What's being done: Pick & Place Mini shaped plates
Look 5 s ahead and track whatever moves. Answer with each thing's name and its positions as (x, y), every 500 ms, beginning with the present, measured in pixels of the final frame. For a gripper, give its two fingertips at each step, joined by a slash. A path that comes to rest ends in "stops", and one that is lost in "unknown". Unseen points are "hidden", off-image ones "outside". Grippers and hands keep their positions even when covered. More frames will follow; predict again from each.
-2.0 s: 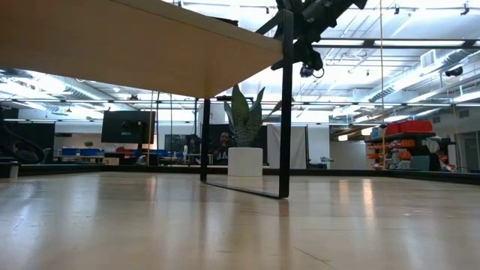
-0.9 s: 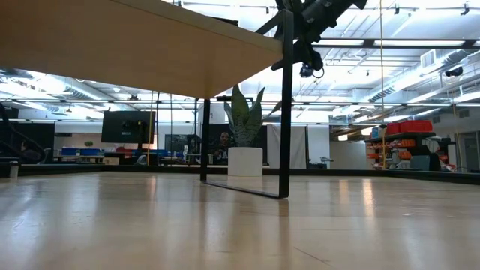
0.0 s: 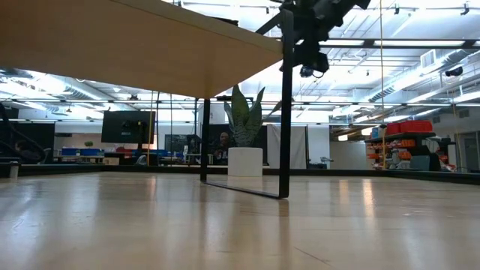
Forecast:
robot's left gripper: outside outside (114, 8)/outside (128, 10)/outside stops
robot's right gripper: (274, 56)/(280, 69) (336, 64)/(337, 77) (440, 21)/(424, 47) outside outside outside outside outside outside outside outside

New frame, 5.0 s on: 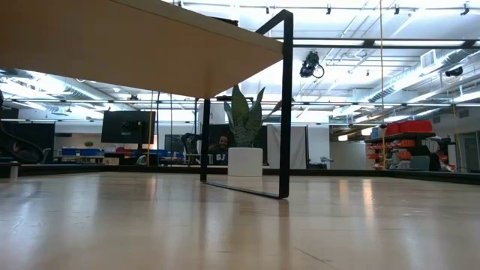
small dark dish: hidden hidden (361, 151) (278, 151) (228, 144) (201, 150) (193, 157) (189, 163) (186, 168) stops
robot's left gripper: (129, 11)/outside (130, 12)/outside (136, 16)/(130, 2) (139, 21)/(135, 8) (142, 53)/(143, 44) (131, 93)/(136, 86) (134, 100)/(141, 93) (141, 97)/(148, 90) (145, 96)/(152, 89) (152, 94)/(159, 87) (157, 126)/(171, 120)
robot's right gripper: outside outside (385, 157)/(385, 157) (293, 157)/(293, 157) (244, 150)/(244, 150) (212, 156)/(212, 156) (209, 161)/(209, 161) (207, 160)/(208, 162) (204, 158)/(210, 164) (208, 126)/(221, 141) (254, 78)/(264, 88)

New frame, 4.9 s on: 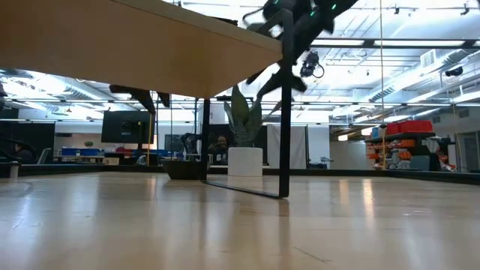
small dark dish: (185, 170) (185, 170) (185, 170) (183, 170) (179, 170) (176, 124) hidden hidden hidden hidden hidden
robot's left gripper: (157, 119)/(170, 112) (168, 149)/(182, 144) (170, 175)/(184, 171) (174, 176)/(179, 175) (177, 174)/(177, 174) (173, 129)/(173, 129) (160, 62)/(160, 62) outside outside outside outside
robot's right gripper: (246, 86)/(256, 97) (273, 58)/(282, 69) (276, 59)/(285, 69) (275, 59)/(285, 69) (275, 59)/(284, 69) (275, 58)/(284, 68) (274, 54)/(282, 64) (273, 44)/(278, 54) (273, 39)/(277, 47) (269, 35)/(273, 43) (263, 29)/(267, 38)

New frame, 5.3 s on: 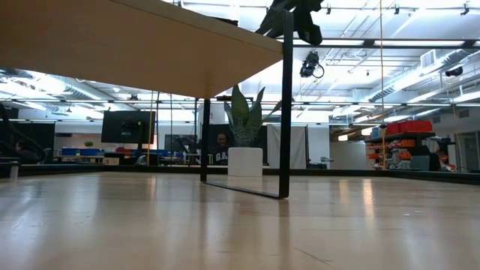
robot's left gripper: outside outside outside outside outside outside (114, 14)/(114, 14) (113, 23)/(112, 22) (109, 41)/(109, 41) (109, 32)/(109, 32) (111, 5)/(110, 4)
robot's right gripper: (263, 29)/(267, 38) (263, 25)/(267, 33) (273, 5)/(273, 6) (269, 4)/(269, 4) (257, 11)/(257, 12) (293, 31)/(293, 31) (329, 43)/(329, 43) (341, 67)/(341, 67) (353, 72)/(353, 72) stops

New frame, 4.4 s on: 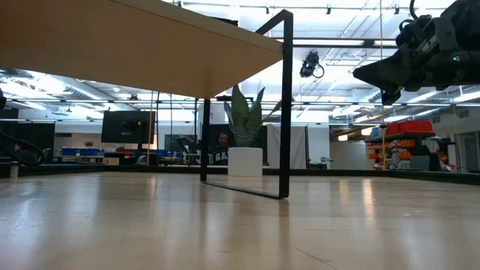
robot's left gripper: (109, 35)/(109, 34) (111, 5)/(111, 4) outside (127, 29)/(126, 28) (130, 59)/(129, 58) (130, 77)/(130, 76) stops
robot's right gripper: (354, 73)/(353, 74) (354, 72)/(353, 74) (354, 72)/(353, 74) (354, 72)/(353, 74) (354, 72)/(353, 74) (354, 72)/(353, 74) (354, 72)/(353, 74) (354, 72)/(353, 74) (355, 70)/(354, 71) (364, 59)/(363, 61) (372, 66)/(370, 67)

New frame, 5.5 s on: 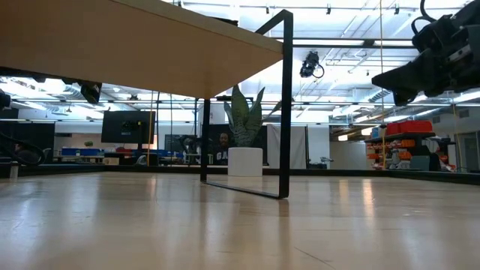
robot's right gripper: (374, 80)/(373, 81) (376, 79)/(375, 80) (379, 66)/(377, 68) stops

